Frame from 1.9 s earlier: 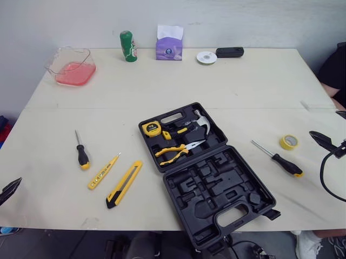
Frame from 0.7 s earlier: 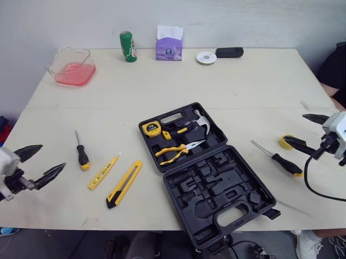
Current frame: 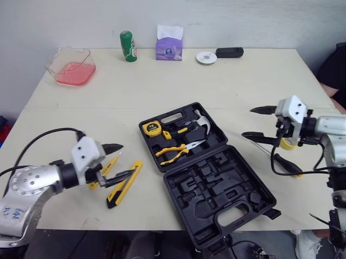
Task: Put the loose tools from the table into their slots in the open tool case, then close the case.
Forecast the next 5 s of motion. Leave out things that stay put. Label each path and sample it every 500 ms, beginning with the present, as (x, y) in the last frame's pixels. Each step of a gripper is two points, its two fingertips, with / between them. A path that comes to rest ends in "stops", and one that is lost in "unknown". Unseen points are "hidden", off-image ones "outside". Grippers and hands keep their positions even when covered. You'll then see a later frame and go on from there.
black plastic tool case: (205, 175) (205, 175) (205, 175) (205, 173) (204, 172) (203, 170) (204, 170) (203, 170) (199, 171) (194, 172) (194, 172)
black and yellow screwdriver: (82, 153) (82, 153) (82, 153) (85, 152) (87, 150) (90, 149) hidden (84, 152) (79, 155) (74, 159) (73, 160)
black and yellow screwdriver: (282, 161) (282, 161) (282, 161) (284, 163) (286, 164) (288, 165) (287, 163) (284, 162) (278, 160) (273, 158) (273, 158)
yellow voltage tester pen: (103, 173) hidden (103, 173) (105, 171) (108, 169) (110, 168) (106, 170) (105, 171) (101, 174) (97, 178) (96, 179)
left gripper: (123, 146)/(136, 169) (148, 170)/(148, 173) (159, 172)/(159, 174) (161, 165)/(161, 168) (163, 158)/(162, 161) (164, 152)/(163, 155) (155, 152)/(155, 154) (92, 139)/(104, 158) outside outside (0, 156)/(24, 166)
right gripper: (250, 111)/(241, 134) (241, 128)/(241, 131) (232, 138)/(232, 141) (234, 144)/(234, 147) (235, 151)/(235, 154) (236, 156)/(236, 159) (235, 151)/(235, 154) (288, 134)/(279, 153) outside outside (319, 136)/(298, 156)

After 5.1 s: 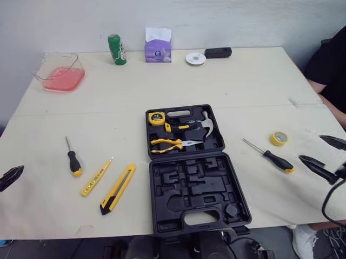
black plastic tool case: (194, 172) (201, 172) (201, 172) (201, 172) (199, 172) (201, 172) stops
black and yellow screwdriver: (73, 160) (81, 156) (81, 156) (81, 155) (79, 154) (75, 129) (118, 142) (161, 156) (185, 164) stops
black and yellow screwdriver: (273, 158) (280, 162) (280, 162) (281, 162) (278, 162) (281, 162) (281, 163) stops
yellow voltage tester pen: (96, 179) (102, 175) (102, 174) (102, 174) (100, 175) (102, 174) (102, 174) (103, 173) stops
left gripper: (0, 156)/(24, 166) (72, 147)/(79, 148) (71, 152)/(93, 152) (74, 154)/(92, 155) (76, 160)/(84, 161) (72, 136)/(82, 139) (113, 146)/(119, 150) (153, 156)/(156, 162) (177, 161)/(178, 169) stops
right gripper: (319, 136)/(298, 156) (257, 120)/(247, 147) (236, 127)/(233, 158) (228, 130)/(227, 162) (231, 133)/(230, 165) (237, 139)/(238, 173) (244, 146)/(243, 179) (251, 152)/(248, 184) (255, 156)/(251, 188) (254, 158)/(250, 190) (253, 157)/(249, 190)

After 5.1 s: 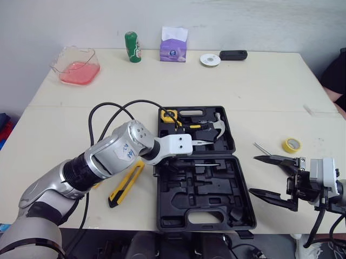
left gripper: (177, 162)/(178, 170) (184, 157)/(184, 164) (191, 152)/(190, 157) (193, 155)/(192, 158) (190, 159)/(190, 162) (190, 162)/(190, 164) (190, 163)/(189, 166) (189, 165)/(188, 168) (122, 149)/(132, 163) (66, 144)/(84, 162) (24, 157)/(50, 168)
right gripper: (253, 157)/(249, 190) (253, 157)/(248, 189) (253, 157)/(247, 189) (252, 156)/(246, 188) (251, 154)/(244, 186) (249, 153)/(242, 185) (249, 152)/(242, 183) (249, 150)/(241, 181) (307, 151)/(287, 174) (341, 152)/(315, 170) outside

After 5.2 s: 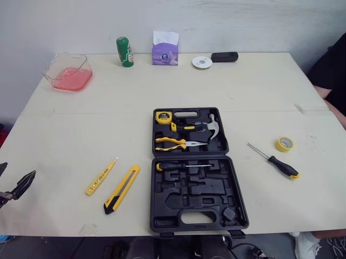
black and yellow screwdriver: (278, 163) (279, 164) (279, 164) (278, 163) (278, 163) (257, 154) (234, 152) (210, 171) (208, 172) stops
left gripper: (8, 162)/(36, 170) (87, 150)/(102, 173) (155, 142)/(159, 177) (173, 150)/(175, 190) (176, 156)/(176, 197) (164, 156)/(165, 193) (153, 155)/(155, 191) (149, 159)/(151, 194) stops
right gripper: outside outside (310, 162)/(292, 179) (296, 161)/(284, 177) (290, 162)/(279, 178) (268, 153)/(262, 167) (244, 150)/(243, 162) (219, 167)/(222, 178) (216, 168)/(218, 179) (213, 169)/(216, 179) (210, 161)/(213, 182)

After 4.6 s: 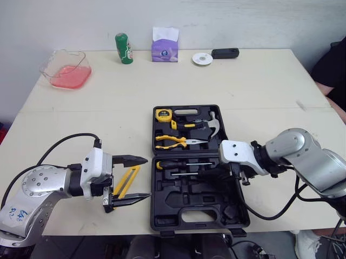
left gripper: (148, 160)/(151, 194) (147, 161)/(150, 195) (147, 160)/(150, 194) (148, 159)/(152, 193) (141, 159)/(146, 191) (102, 159)/(114, 185) (63, 159)/(82, 179) (33, 165)/(58, 178) (9, 174)/(39, 180) (27, 175)/(54, 183) (66, 171)/(86, 185)
right gripper: (213, 169)/(215, 179) (210, 159)/(213, 182) (206, 159)/(209, 181) (202, 166)/(203, 177) (206, 169)/(205, 173) (246, 157)/(238, 169) (285, 145)/(270, 164) (314, 144)/(296, 164) (336, 151)/(317, 167) (309, 142)/(293, 164) (258, 129)/(247, 160)

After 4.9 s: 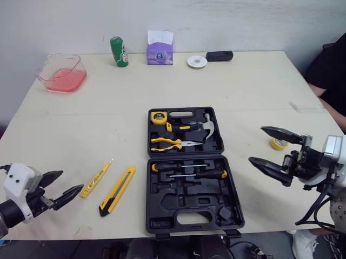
yellow voltage tester pen: (96, 180) (96, 179) (96, 179) (101, 172) (148, 170) (177, 178) (177, 182) stops
left gripper: (63, 171)/(84, 185) (76, 172)/(95, 186) (87, 173)/(103, 185) (99, 171)/(105, 176) (146, 165)/(148, 175) (172, 172)/(173, 183) (172, 176)/(172, 186) (174, 176)/(175, 186) (179, 168)/(178, 185) (182, 170)/(180, 176) (180, 178)/(178, 181)
right gripper: (261, 127)/(249, 158) (249, 135)/(240, 169) (239, 142)/(234, 178) (243, 145)/(237, 180) (247, 151)/(241, 186) (251, 153)/(244, 188) (252, 155)/(244, 191) (251, 155)/(244, 191) (251, 156)/(243, 192) (252, 154)/(244, 189) (252, 154)/(244, 188)

